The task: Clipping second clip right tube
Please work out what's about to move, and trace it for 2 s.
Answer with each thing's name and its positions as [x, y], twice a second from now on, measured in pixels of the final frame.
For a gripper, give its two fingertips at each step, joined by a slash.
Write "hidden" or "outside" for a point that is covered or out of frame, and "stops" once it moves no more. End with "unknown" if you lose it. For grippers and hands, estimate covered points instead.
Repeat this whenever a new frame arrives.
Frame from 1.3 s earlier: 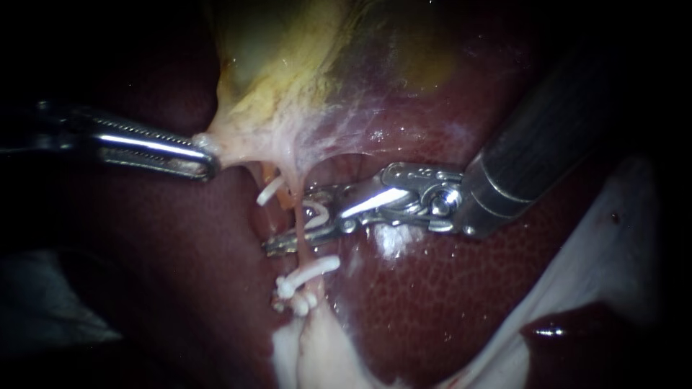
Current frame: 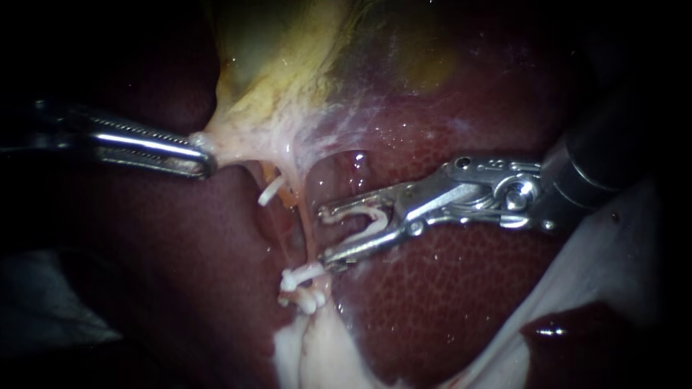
white surgical clip: [358, 229] [334, 244] [297, 276] stops
right gripper: [320, 215]/[322, 263] [293, 234]/[299, 276] [257, 260]/[262, 310] [256, 271]/[260, 305] [255, 281]/[259, 300]

